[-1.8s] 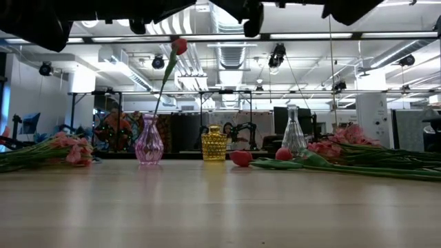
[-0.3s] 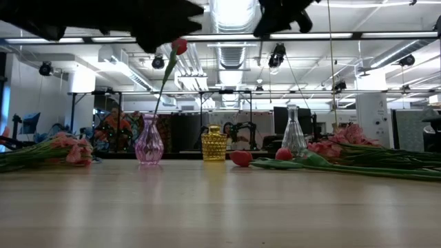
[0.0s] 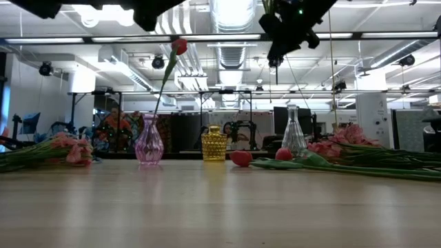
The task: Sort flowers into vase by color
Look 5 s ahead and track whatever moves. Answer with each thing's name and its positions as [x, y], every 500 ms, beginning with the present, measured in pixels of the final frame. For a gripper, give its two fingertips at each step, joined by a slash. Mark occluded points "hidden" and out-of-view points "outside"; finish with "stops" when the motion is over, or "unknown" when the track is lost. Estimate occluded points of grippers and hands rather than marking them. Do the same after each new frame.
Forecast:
blue flower bunch: [274, 29] [292, 37] [289, 48] [290, 55] [287, 70] [282, 92] [289, 93] [291, 93] stops
robot's left gripper: outside outside [163, 6]/outside [163, 7]/outside [164, 8]/outside [164, 9]/outside [162, 16]/[165, 7] [160, 26]/[161, 15] [139, 49]/[141, 35] [91, 99]/[98, 96] [32, 129]/[41, 132]
robot's right gripper: [269, 58]/[269, 58] [286, 68]/[286, 68] [282, 77]/[283, 78] [285, 85]/[285, 85] [284, 86]/[286, 86] [284, 89]/[291, 89] [296, 89]/[304, 89] [309, 86]/[317, 88] [324, 80]/[332, 83] [324, 65]/[331, 70] [323, 53]/[328, 60]

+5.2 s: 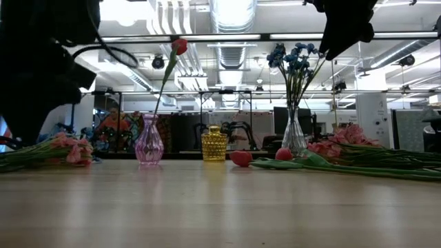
pink flower bunch: [45, 152] [45, 152] [52, 153] [67, 145] [81, 112] [89, 62] [122, 37] [170, 29] [186, 25] [190, 24] [200, 21]
robot's left gripper: [19, 136]/[28, 143] [5, 147]/[13, 158] [4, 161]/[9, 169] [8, 163]/[8, 163] [79, 85]/[79, 85] outside outside outside outside outside outside
robot's right gripper: [321, 53]/[327, 60] [317, 50]/[323, 57] [317, 50]/[323, 58] [317, 50]/[323, 58] [312, 46]/[315, 54] [284, 21]/[283, 34] [283, 13]/[280, 27] outside/[260, 12] outside outside outside

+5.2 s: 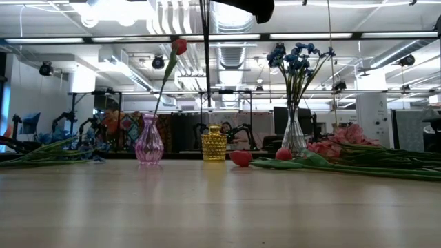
pink flower bunch: [205, 19] [209, 14] [208, 17] [209, 18] [211, 22] [216, 24] [212, 41] [212, 51] [212, 58] [210, 65] [202, 76]
robot's right gripper: outside outside outside outside [206, 15]/[206, 15] [216, 36]/[216, 36] [210, 53]/[210, 53] [212, 62]/[212, 62] [212, 74]/[212, 74] [212, 77]/[212, 77] [211, 78]/[214, 79]

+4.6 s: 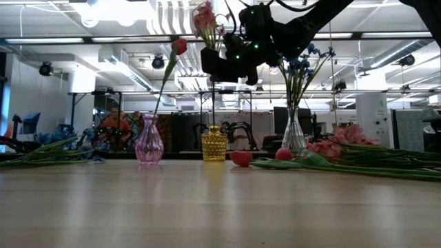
pink flower bunch: [210, 66] [200, 78] [189, 90] stops
red tulip: [327, 167] [327, 167] [327, 167] [327, 167] [327, 167] [327, 167] [327, 167] [322, 164] [316, 159] [310, 154] [283, 99]
robot's left gripper: outside outside outside outside outside [151, 8]/outside [150, 11]/[147, 2] [151, 11]/[148, 2] [156, 13]/[155, 6] [157, 12]/[157, 5] [153, 13]/outside
robot's right gripper: [211, 78]/[213, 78] [211, 79]/[214, 80] [212, 83]/[217, 84] [218, 58]/[222, 60] [236, 53]/[240, 56] [261, 85]/[264, 89] [267, 141]/[270, 140] [271, 171]/[274, 168] [270, 171]/[270, 170] [260, 148]/[260, 148] [224, 45]/[224, 46]

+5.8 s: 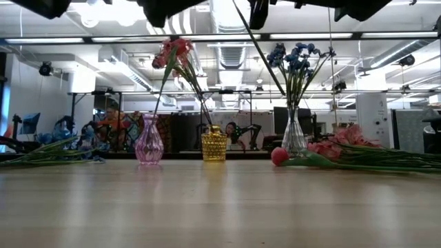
red tulip: [238, 10] [240, 8] [247, 2] [243, 8] [215, 9] [173, 8] [144, 18] [141, 31] [146, 39] [149, 47] [150, 54]
robot's left gripper: outside [229, 4]/outside outside outside [224, 9]/[224, 9] [170, 17]/[170, 17] [142, 24]/[142, 24] [144, 45]/[144, 45] [148, 53]/[148, 53] [151, 57]/[151, 57] [153, 62]/[153, 62]

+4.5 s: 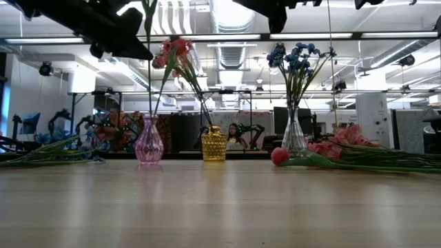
red tulip: [149, 47] [150, 54] [150, 61] [149, 68] [144, 76] [141, 79] [140, 79] [141, 80] [144, 77] stops
robot's left gripper: [151, 57]/[151, 57] [153, 62]/[153, 62] [152, 62]/[153, 62] [147, 66]/[153, 65] [141, 68]/[151, 67] [132, 80]/[140, 77] [94, 99]/[103, 93] [78, 99]/[86, 91] [85, 84]/[91, 76] [93, 66]/[98, 58] [97, 62]/[103, 56]
robot's right gripper: outside outside outside outside/[232, 2] outside/[232, 2] outside outside [271, 19]/[273, 38] [337, 94]/[345, 101] [371, 136]/[378, 134] [367, 162]/[375, 155]

